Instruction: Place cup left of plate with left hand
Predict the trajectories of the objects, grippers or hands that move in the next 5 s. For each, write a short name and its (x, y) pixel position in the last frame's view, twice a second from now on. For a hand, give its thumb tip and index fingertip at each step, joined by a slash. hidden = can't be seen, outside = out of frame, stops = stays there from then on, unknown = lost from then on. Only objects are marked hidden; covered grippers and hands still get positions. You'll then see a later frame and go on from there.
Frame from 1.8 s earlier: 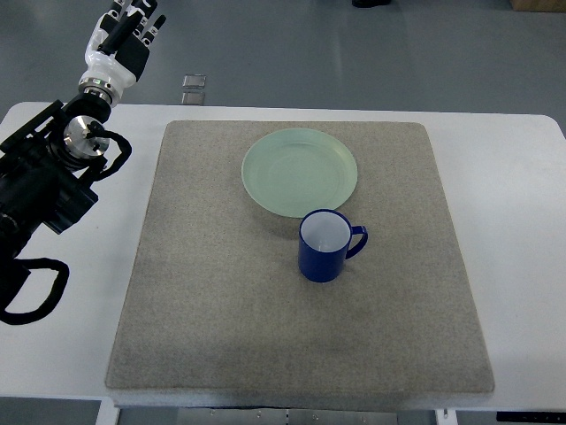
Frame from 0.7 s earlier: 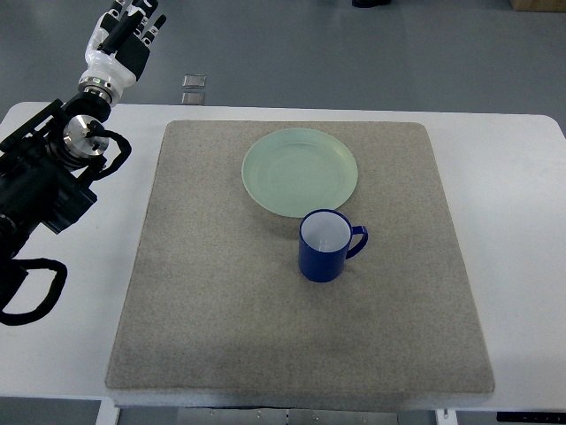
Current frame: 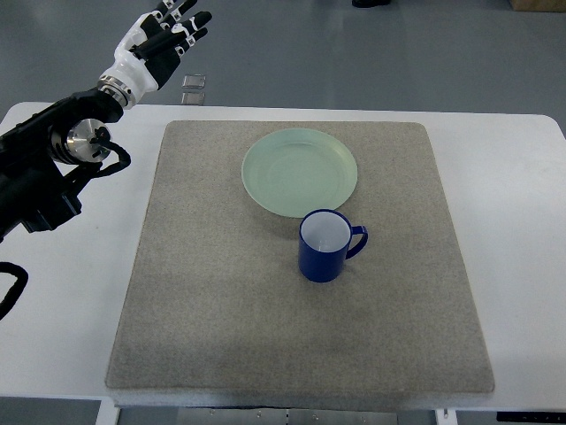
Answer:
black and white robot hand: (209, 15)/(180, 0) (224, 86)/(214, 55) (239, 156)/(249, 110) (254, 217)/(280, 157) (268, 240)/(298, 179) (282, 262)/(315, 200) (304, 262)/(334, 200) (323, 265)/(351, 204) (332, 269)/(360, 206) (332, 269)/(357, 207) (335, 264)/(347, 209)

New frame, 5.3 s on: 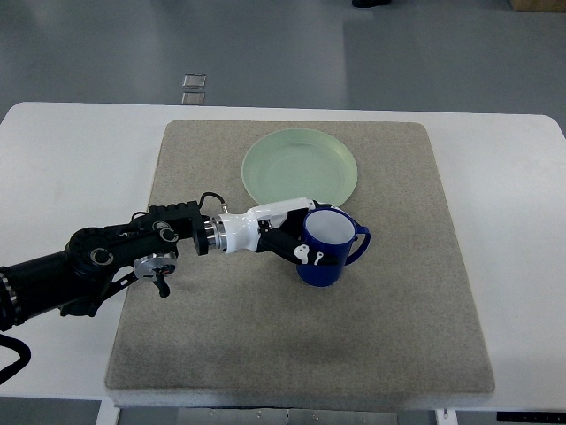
blue mug with white interior: (329, 246) (324, 196) (273, 148) (215, 127) (186, 130) (181, 137) (178, 143) (176, 146) stops
black and white robot hand: (337, 261)/(341, 210) (335, 207)/(327, 156) (288, 155)/(271, 111) (231, 131)/(208, 90) (204, 134)/(177, 94) (200, 144)/(170, 103) (201, 150)/(180, 102) (198, 147)/(180, 94) (192, 137)/(170, 81) (178, 79)/(147, 27) (170, 40)/(133, 0)

